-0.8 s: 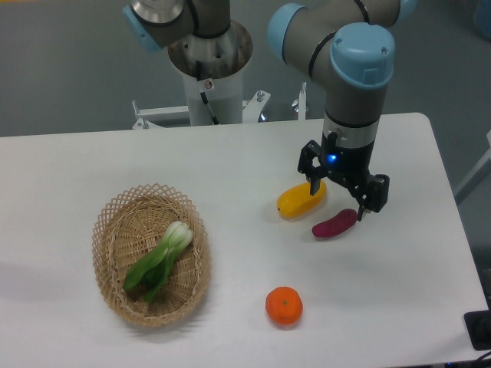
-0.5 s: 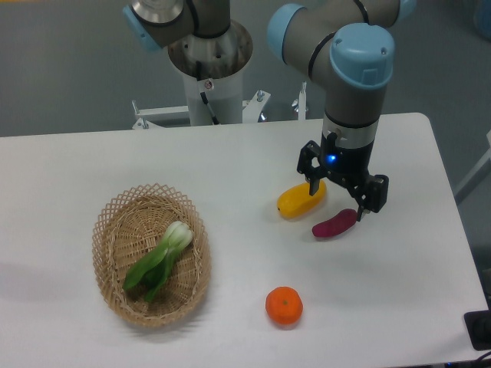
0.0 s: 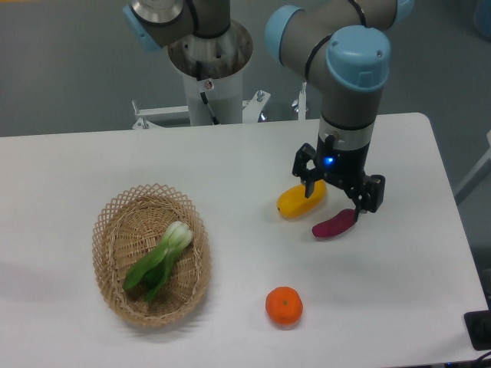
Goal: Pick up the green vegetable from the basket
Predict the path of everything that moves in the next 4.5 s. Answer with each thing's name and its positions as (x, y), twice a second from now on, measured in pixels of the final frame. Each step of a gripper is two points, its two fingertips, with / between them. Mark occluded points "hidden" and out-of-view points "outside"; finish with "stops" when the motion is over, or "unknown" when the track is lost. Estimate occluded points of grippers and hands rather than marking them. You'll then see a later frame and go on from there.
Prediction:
green bok choy: (158, 260) (158, 260) (158, 260) (158, 260) (158, 260) (158, 260) (161, 262) (162, 262) (161, 257) (202, 247)
gripper: (357, 216)/(313, 194) (339, 236)/(292, 220) (279, 251)/(233, 237) (206, 243)/(167, 225) (185, 257)/(151, 237) (184, 264)/(151, 244) (172, 271)/(155, 260) (170, 270)/(156, 261) (169, 265)/(154, 255) (204, 253)/(187, 243)

